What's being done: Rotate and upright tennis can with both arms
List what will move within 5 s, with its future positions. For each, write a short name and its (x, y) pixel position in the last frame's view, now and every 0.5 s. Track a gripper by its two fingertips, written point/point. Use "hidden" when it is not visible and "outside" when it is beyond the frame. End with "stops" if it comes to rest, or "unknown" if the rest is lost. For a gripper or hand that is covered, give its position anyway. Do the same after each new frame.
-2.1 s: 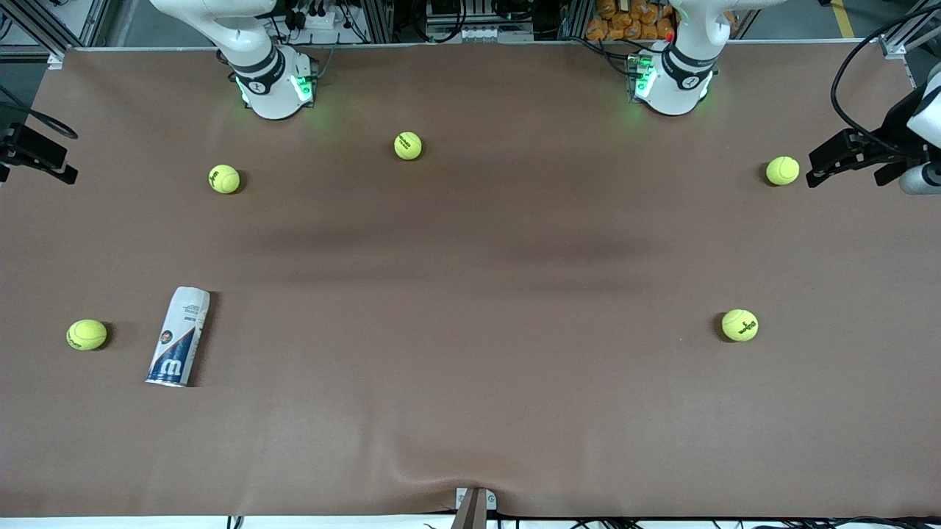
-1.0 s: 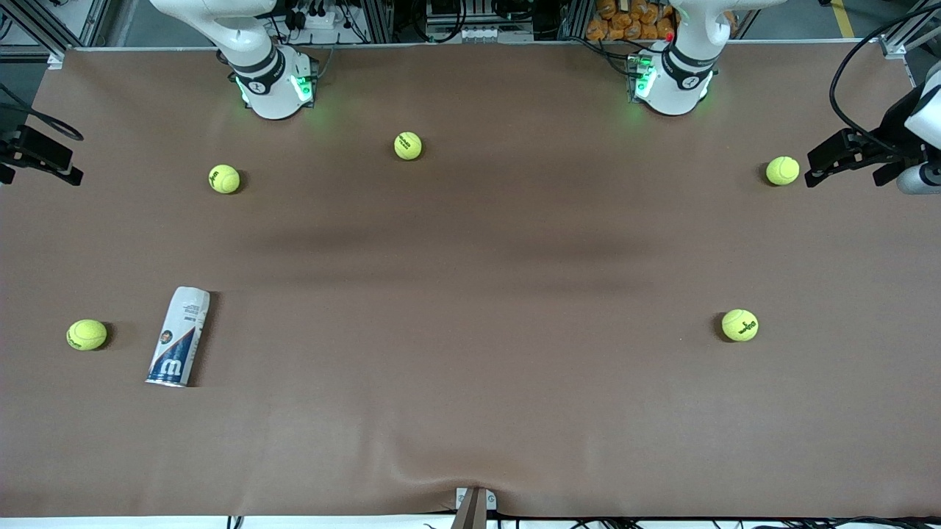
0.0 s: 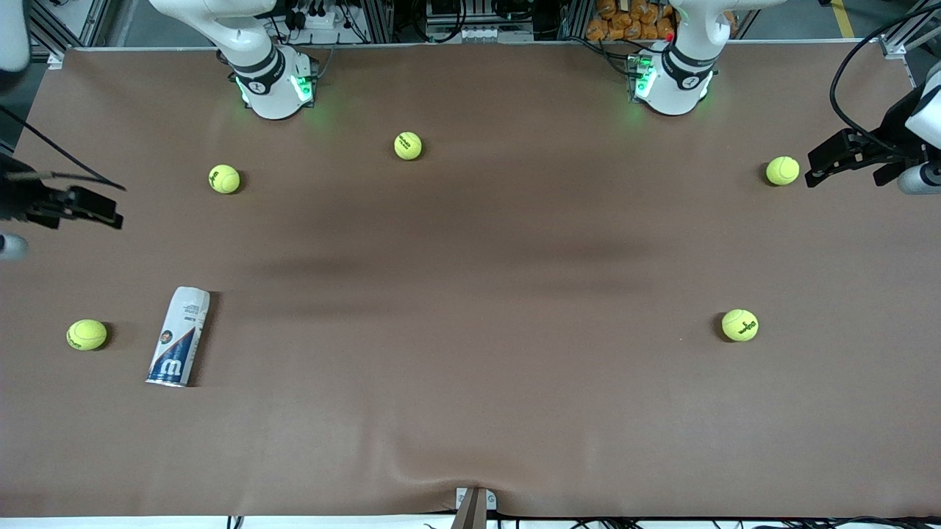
white and blue tennis can: (178, 336) (178, 336) (178, 336) (178, 336) (178, 336) (184, 338) (228, 344) (326, 324) (424, 304) (451, 298) (459, 296)
robot's right gripper: (62, 225)/(120, 225) (113, 287)/(164, 287) (128, 332)/(172, 327) (145, 342)/(186, 338) (159, 339)/(198, 335) (169, 338)/(199, 334) (212, 352)/(241, 338) (334, 336)/(352, 309) (433, 318)/(438, 287) (465, 307)/(459, 278) (466, 316)/(459, 280)

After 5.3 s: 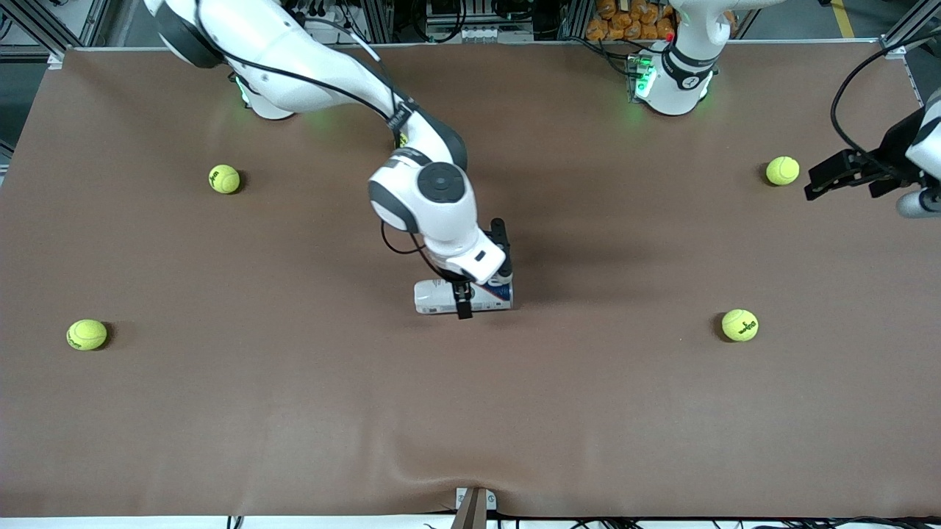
white and blue tennis can: (463, 295) (462, 284) (462, 272) (462, 272) (462, 274) (462, 276) (462, 278) stops
robot's left gripper: (809, 196)/(868, 192) (756, 215)/(806, 215) (692, 247)/(728, 248) (634, 276)/(659, 277) (578, 292)/(598, 293) (542, 299)/(557, 299) (514, 293)/(528, 291) (511, 288)/(526, 284) (497, 282)/(510, 277) (489, 278)/(500, 276) (492, 280)/(493, 280)
robot's right gripper: (465, 313)/(461, 276) (373, 330)/(391, 285) (184, 287)/(236, 251) (41, 199)/(107, 189) (27, 140)/(89, 145) (43, 144)/(96, 154) (48, 145)/(106, 155) stops

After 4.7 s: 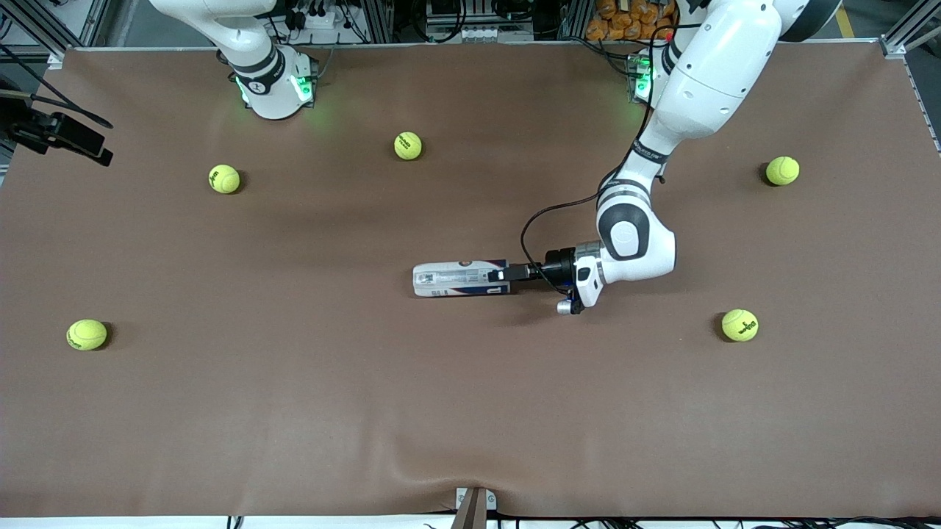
white and blue tennis can: (460, 279) (456, 285) (443, 288) (442, 278) (456, 259) (489, 234) stops
robot's left gripper: (489, 278)/(497, 277) (487, 285)/(488, 285) (470, 291)/(471, 290) (456, 286)/(458, 285) (455, 251)/(457, 250) (490, 229)/(493, 228) (478, 237)/(480, 236) (473, 236)/(475, 234) (470, 235)/(474, 233) (457, 243)/(485, 225) (458, 244)/(494, 219)
robot's right gripper: (49, 149)/(107, 159) (50, 152)/(109, 158) (56, 152)/(115, 158) (56, 153)/(116, 158) (57, 156)/(117, 162) (58, 157)/(118, 162) (60, 160)/(120, 165) (61, 163)/(120, 169) (59, 166)/(118, 172) stops

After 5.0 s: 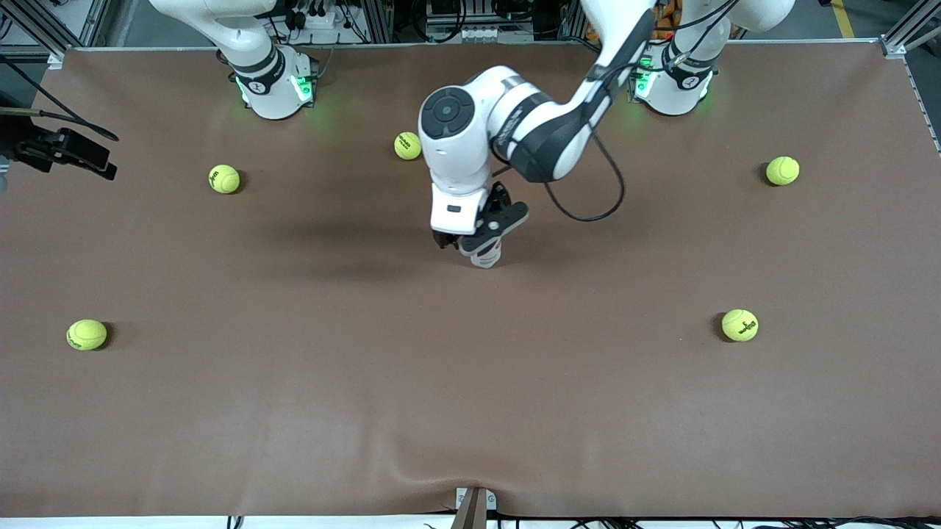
robot's left gripper: (456, 244)/(493, 220) (504, 242)/(543, 213) (596, 237)/(644, 210) (715, 206)/(774, 187) (789, 208)/(854, 200) (802, 209)/(867, 205) (818, 215)/(880, 209) (801, 204)/(861, 199) (799, 198)/(859, 194) (788, 197)/(848, 195) (786, 197)/(847, 195)

